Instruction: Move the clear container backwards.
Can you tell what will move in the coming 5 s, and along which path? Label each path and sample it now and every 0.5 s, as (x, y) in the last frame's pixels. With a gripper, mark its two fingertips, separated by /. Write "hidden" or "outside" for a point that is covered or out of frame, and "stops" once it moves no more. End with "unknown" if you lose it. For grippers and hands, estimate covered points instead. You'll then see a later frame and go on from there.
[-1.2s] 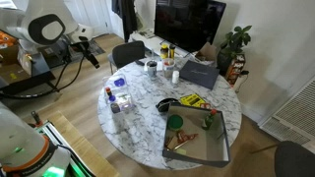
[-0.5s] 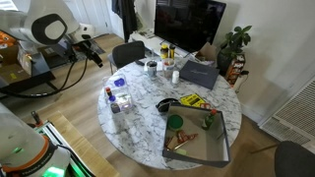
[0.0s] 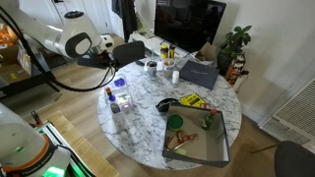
clear plastic container: (118, 95) (118, 95) (118, 95) (118, 95) (118, 95) (118, 95) (118, 95) (119, 95) (120, 91) (118, 86) (122, 85)
red-capped sauce bottle: (111, 97) (111, 97) (111, 97) (111, 97) (111, 97) (111, 97) (111, 97) (112, 98) (113, 98) (114, 91) (118, 89)
blue-capped bottle: (114, 104) (114, 104) (114, 104) (114, 104) (114, 104) (114, 104) (114, 104) (115, 105) (114, 104) (109, 98) (112, 95)
gripper: (117, 70)/(104, 68) (124, 74)/(111, 76) (126, 74)/(114, 77) (128, 72)/(116, 76) (130, 73)/(119, 77) (130, 78)/(122, 81) (128, 82)/(126, 82) (127, 82)/(127, 82) (132, 80)/(132, 81) (133, 77)/(133, 77) (139, 79)/(138, 79)

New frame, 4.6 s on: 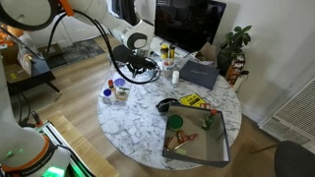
clear plastic container: (118, 85) (123, 85) (129, 86) (137, 85) (145, 83) (153, 81) (159, 80) (163, 82) stops
red-capped sauce bottle: (114, 89) (119, 89) (124, 89) (130, 87) (137, 85) (145, 80) (154, 77) (158, 79) (162, 80) stops
blue-capped bottle: (108, 96) (113, 95) (118, 94) (125, 91) (133, 88) (141, 84) (149, 82) (153, 83) (155, 83) stops
gripper: (134, 78)/(134, 77) (139, 79)/(138, 79) (143, 81)/(142, 81) (159, 83)/(158, 83) (162, 86)/(161, 86) (166, 87)/(165, 87) (172, 86)/(172, 85) (177, 90)/(177, 90) (176, 89)/(176, 88) (178, 88)/(178, 82) (185, 82)/(182, 73)

